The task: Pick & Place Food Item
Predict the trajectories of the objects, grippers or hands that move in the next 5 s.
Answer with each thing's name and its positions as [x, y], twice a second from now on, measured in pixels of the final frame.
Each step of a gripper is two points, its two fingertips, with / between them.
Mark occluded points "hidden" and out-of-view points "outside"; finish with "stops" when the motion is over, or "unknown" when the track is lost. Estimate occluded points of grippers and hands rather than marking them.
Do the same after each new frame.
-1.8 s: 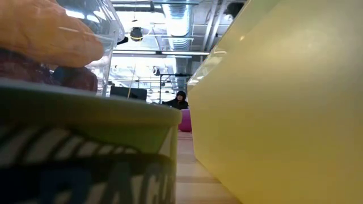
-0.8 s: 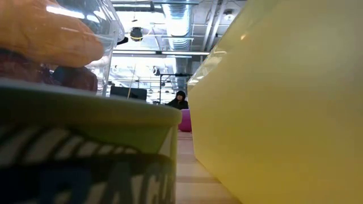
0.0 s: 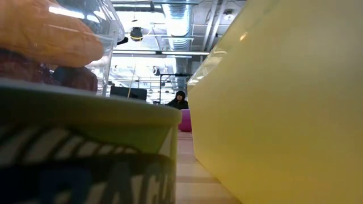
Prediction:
robot's left gripper: [128, 39]/[120, 29] [128, 39]/[120, 29] [128, 39]/[120, 29] [128, 40]/[120, 30] [128, 40]/[120, 30] [136, 60]/[128, 53] [165, 57]/[161, 51] [159, 54]/[152, 46] [167, 78]/[160, 73] [192, 90]/[185, 95] [199, 96]/[195, 102]
robot's right gripper: [269, 74]/[282, 72] [270, 79]/[283, 78] [264, 81]/[287, 79] [260, 70]/[281, 68] [260, 46]/[281, 47] [249, 18]/[268, 17] outside/[255, 3] outside outside outside outside

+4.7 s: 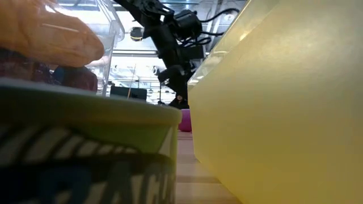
pink bottle: [191, 121] [191, 121] [191, 121] [191, 121] [191, 121] [188, 110] [181, 82] [174, 68] stops
robot's left gripper: [196, 95]/[190, 101] [197, 97]/[193, 102] [197, 105]/[193, 109] [189, 113]/[186, 117] [191, 116]/[188, 119] [185, 111]/[185, 112] [176, 76]/[176, 76] [161, 63]/[160, 61] stops
robot's right gripper: outside outside outside outside outside outside outside outside/[213, 12] [211, 19]/[216, 31] [197, 45]/[204, 53] [194, 45]/[199, 54]

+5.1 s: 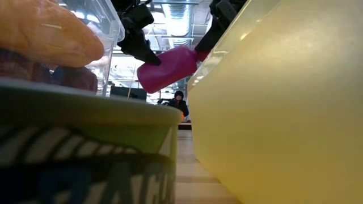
pink bottle: [172, 67] [171, 62] [185, 54] hidden hidden hidden hidden hidden hidden hidden hidden
robot's left gripper: [161, 64]/[160, 62] [160, 58]/[157, 56] [143, 23]/[138, 14] [138, 29]/[132, 21] stops
robot's right gripper: [194, 44]/[198, 52] [194, 39]/[197, 46] [208, 26]/[210, 33] [241, 36]/[243, 41] [261, 26]/[263, 30] [272, 39]/[274, 42] [271, 50]/[273, 52] [270, 64]/[270, 65] [265, 67]/[264, 71] [262, 65]/[262, 71] [241, 40]/[243, 48]

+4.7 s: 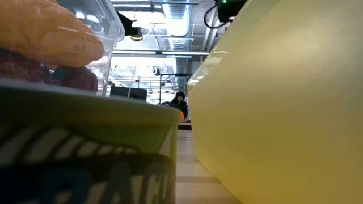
robot's left gripper: [138, 31]/[132, 24] [138, 31]/[132, 24] [137, 32]/[131, 25] [153, 52]/[148, 45] [192, 65]/[195, 63] [205, 87]/[211, 85] [205, 99]/[212, 98] [209, 95]/[214, 93] [190, 18]/[189, 13] [148, 22]/[148, 22] [145, 32]/[145, 32]
robot's right gripper: [258, 61]/[259, 67] [218, 16]/[221, 27] outside outside outside outside outside outside [223, 1]/[228, 10] [199, 31]/[202, 32] [189, 73]/[189, 73]

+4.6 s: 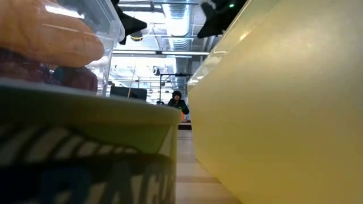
robot's left gripper: [146, 25]/[146, 25] [145, 31]/[145, 31] [144, 31]/[144, 31] [144, 31]/[144, 31] [144, 31]/[144, 31] [144, 34]/[144, 34] [133, 32]/[133, 32] [132, 40]/[132, 40] [130, 37]/[130, 37] [130, 36]/[130, 36] [133, 42]/[133, 42]
robot's right gripper: [196, 34]/[196, 34] [190, 80]/[190, 80] [204, 98]/[204, 98] [210, 99]/[210, 99] [218, 108]/[218, 108] [196, 89]/[196, 89] outside outside outside outside outside

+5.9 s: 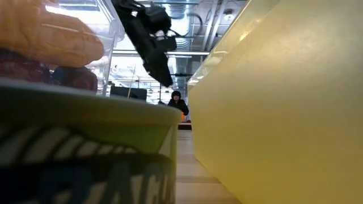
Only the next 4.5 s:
robot's left gripper: [168, 86]/[171, 84] [165, 105]/[169, 106] [161, 120]/[165, 122] [162, 114]/[166, 115] [169, 48]/[172, 43] outside [20, 3]/outside outside outside outside
robot's right gripper: [247, 3]/[247, 3] [251, 15]/[251, 15] [252, 16]/[252, 16] [251, 15]/[251, 15] [250, 9]/[250, 9] outside outside [244, 4]/[244, 4] [252, 20]/[250, 24] [286, 13]/[275, 31]

